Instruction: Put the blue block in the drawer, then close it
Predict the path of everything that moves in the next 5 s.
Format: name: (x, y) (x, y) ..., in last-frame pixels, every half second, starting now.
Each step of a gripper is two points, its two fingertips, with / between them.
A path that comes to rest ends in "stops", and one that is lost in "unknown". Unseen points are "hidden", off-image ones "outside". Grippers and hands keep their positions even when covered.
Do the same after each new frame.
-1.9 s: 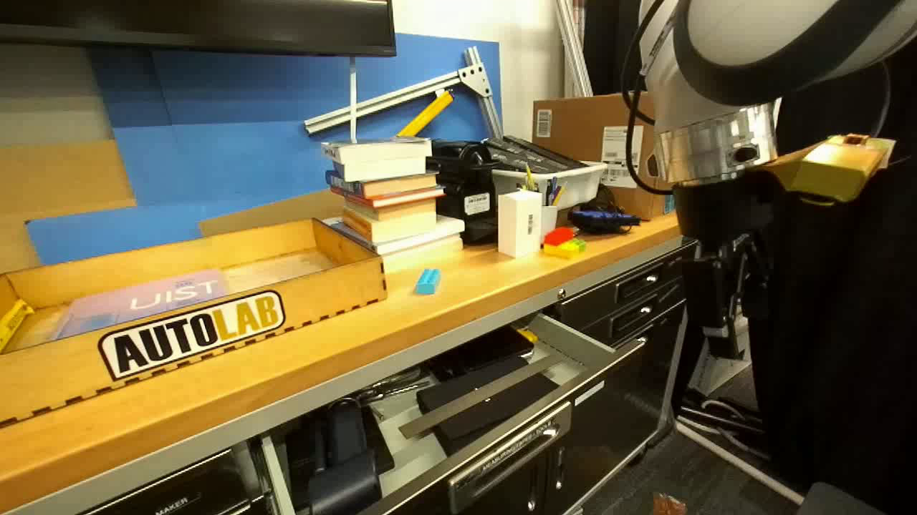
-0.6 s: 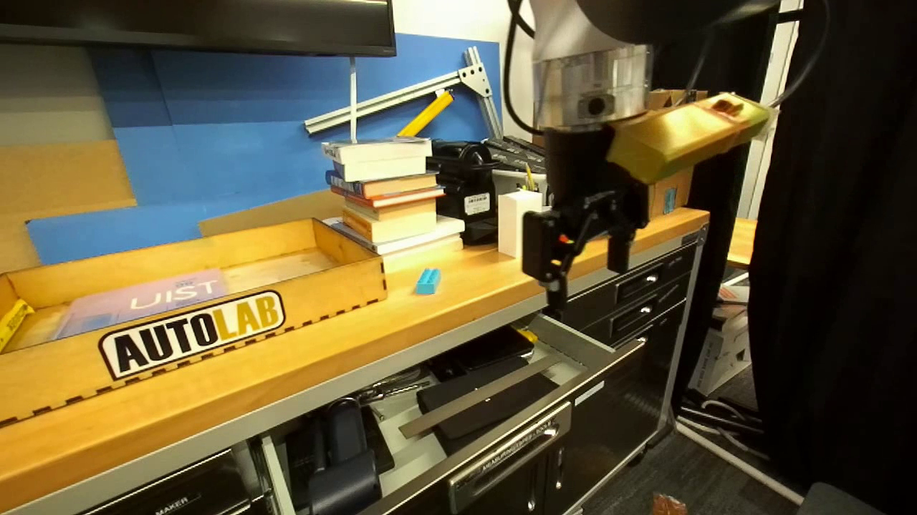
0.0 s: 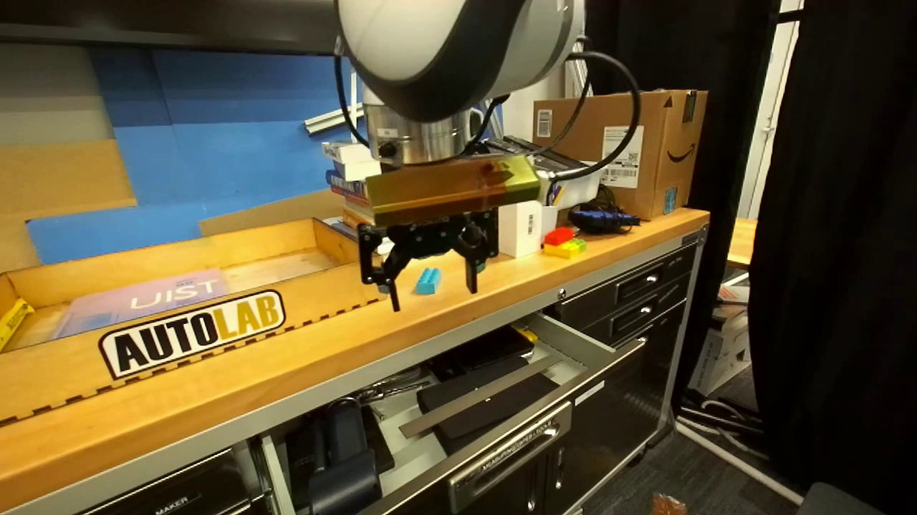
blue block: (427, 282) (427, 282) (427, 282) (427, 282) (427, 282) (427, 282) (427, 282) (427, 282) (431, 282) (439, 280) (463, 279)
gripper: (470, 288)/(400, 306) (431, 298)/(371, 307) (425, 283)/(369, 289) (425, 284)/(369, 289) (442, 275)/(391, 277) (452, 273)/(403, 274) (438, 271)/(406, 270) (459, 275)/(413, 274) (456, 290)/(423, 290) (451, 288)/(431, 289) (477, 287)/(457, 289)

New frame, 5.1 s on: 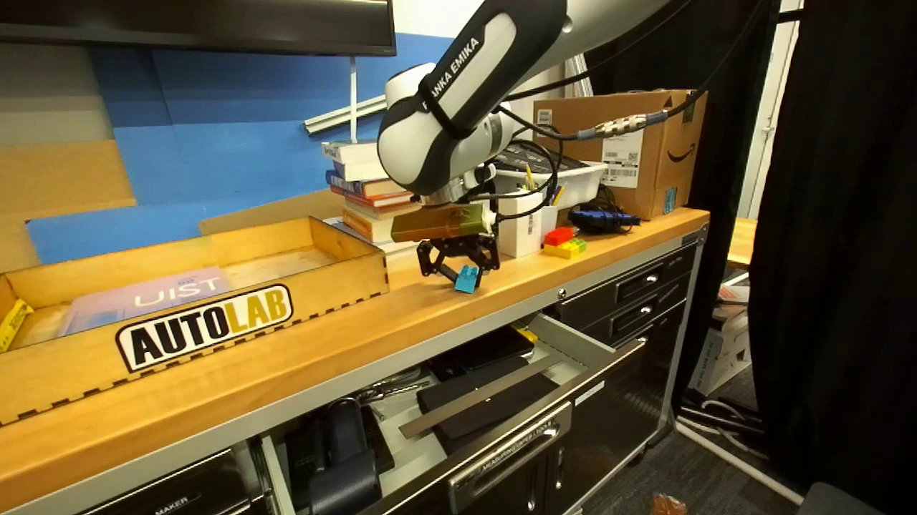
blue block: (467, 279) (495, 285) (526, 316) (528, 372) (529, 391) (529, 391) (529, 391) (528, 390) (525, 389) (494, 373) hidden
black metal drawer: (450, 419) (450, 419) (450, 419) (450, 419) (450, 419) (450, 419) (450, 419) (449, 419) (447, 418) (426, 410) (407, 402)
gripper: (481, 288)/(461, 290) (509, 293)/(487, 296) (541, 324)/(517, 328) (544, 351)/(509, 357) (537, 345)/(481, 352) (579, 337)/(520, 344) (620, 345)/(564, 365) (631, 379)/(588, 411) (604, 402)/(560, 433) (561, 390)/(517, 416) (511, 372)/(468, 396)

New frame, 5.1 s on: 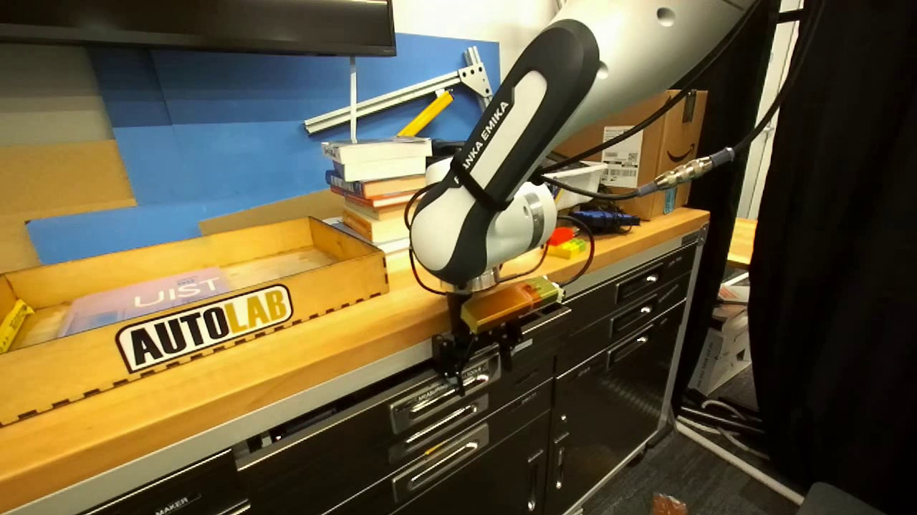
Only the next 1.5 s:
gripper: (505, 371)/(462, 393) (487, 374)/(440, 390) (490, 371)/(442, 388) (515, 324)/(465, 344)

